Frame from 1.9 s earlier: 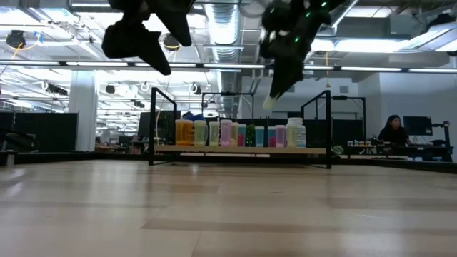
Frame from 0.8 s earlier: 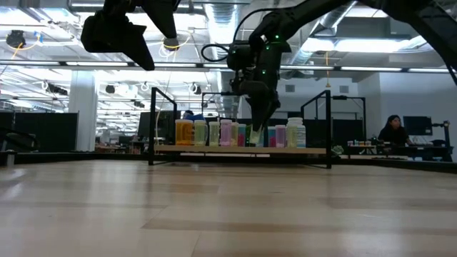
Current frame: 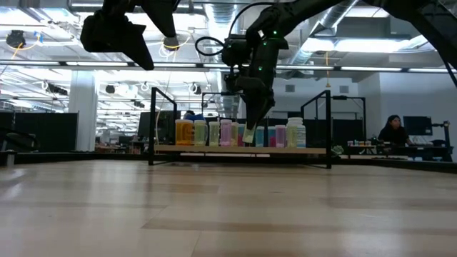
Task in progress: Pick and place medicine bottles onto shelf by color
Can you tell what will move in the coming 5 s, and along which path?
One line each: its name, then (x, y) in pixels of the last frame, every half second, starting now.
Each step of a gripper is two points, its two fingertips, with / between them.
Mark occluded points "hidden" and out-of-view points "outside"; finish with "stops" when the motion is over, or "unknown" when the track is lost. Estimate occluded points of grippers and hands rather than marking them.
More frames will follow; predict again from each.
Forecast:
robot's left gripper: (151, 68)/(169, 38) (151, 68)/(169, 38) (151, 68)/(169, 38) (151, 68)/(169, 38) (151, 68)/(169, 38) (153, 66)/(172, 36) (154, 66)/(172, 35) (154, 66)/(173, 35) (158, 63)/(177, 31) (169, 55)/(185, 21) (183, 36)/outside
robot's right gripper: (250, 130)/(253, 131) (248, 129)/(251, 130) (251, 130)/(252, 131) (250, 129)/(250, 130) (250, 129)/(250, 130) (252, 133)/(252, 134) (253, 138)/(253, 138) (257, 137)/(257, 138) (290, 118)/(290, 121) (415, 86)/(412, 94) outside

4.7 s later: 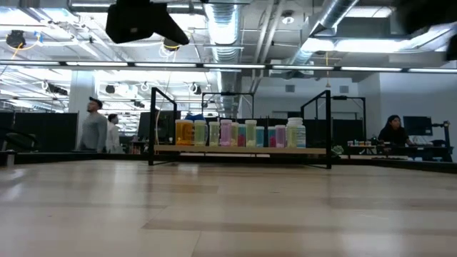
robot's left gripper: (185, 43)/(202, 6) (179, 32)/outside (160, 16)/outside (157, 13)/outside (159, 11)/outside outside outside outside outside outside outside

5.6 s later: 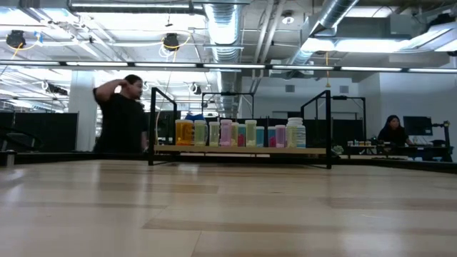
pink medicine bottle: hidden hidden hidden hidden (271, 44) (277, 64) (285, 89) (291, 102) (295, 113) (290, 115) (289, 119)
robot's right gripper: outside outside outside outside (272, 6)/(269, 20) (293, 53)/(292, 56) (295, 87)/(295, 86) (291, 96)/(293, 95) (305, 110)/(307, 108) (299, 112)/(300, 110) (300, 122)/(301, 120)

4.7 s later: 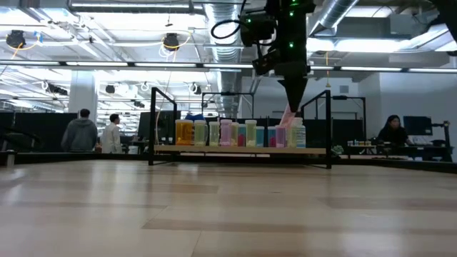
pink medicine bottle: (288, 116) (289, 121) (289, 127) (287, 129) (284, 129) (283, 129) (281, 129) (281, 129) (279, 129) (282, 134) (285, 123)
robot's right gripper: (297, 112)/(298, 111) (299, 125)/(299, 123) (298, 126)/(297, 124) (298, 126)/(294, 125) (296, 127)/(292, 125) (293, 127)/(288, 126) (292, 128)/(287, 126) (291, 127)/(285, 126) (289, 128)/(283, 126) (296, 136)/(289, 134) (303, 131)/(297, 130)

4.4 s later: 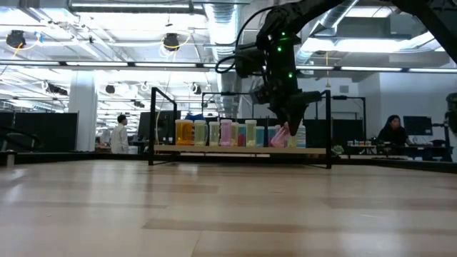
pink medicine bottle: (282, 134) (284, 133) (291, 85) (303, 22) (302, 13) (302, 4) hidden hidden hidden hidden hidden
robot's left gripper: outside outside outside outside outside outside (303, 0)/outside outside outside outside outside
robot's right gripper: (295, 134)/(288, 133) (297, 135)/(290, 133) (306, 95)/(301, 94) (323, 31)/(315, 35) (351, 4)/(340, 13) outside/(329, 3) outside/(323, 1) outside outside outside outside

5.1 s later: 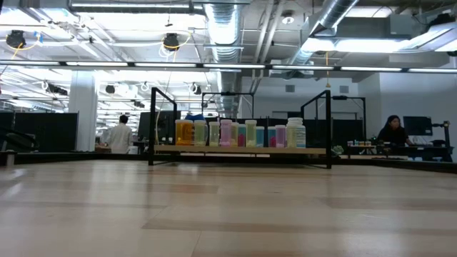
pink medicine bottle: hidden hidden hidden hidden hidden (283, 39) (277, 90) (276, 111) (276, 126) (276, 134) (276, 134)
robot's left gripper: outside outside outside outside outside outside (183, 3)/outside (180, 5)/outside (181, 10)/outside stops
robot's right gripper: outside outside outside outside outside (284, 26)/(285, 31) (273, 86)/(274, 88) (274, 115)/(277, 116) (275, 134)/(280, 135) (271, 134)/(278, 135) (269, 119)/(278, 121)

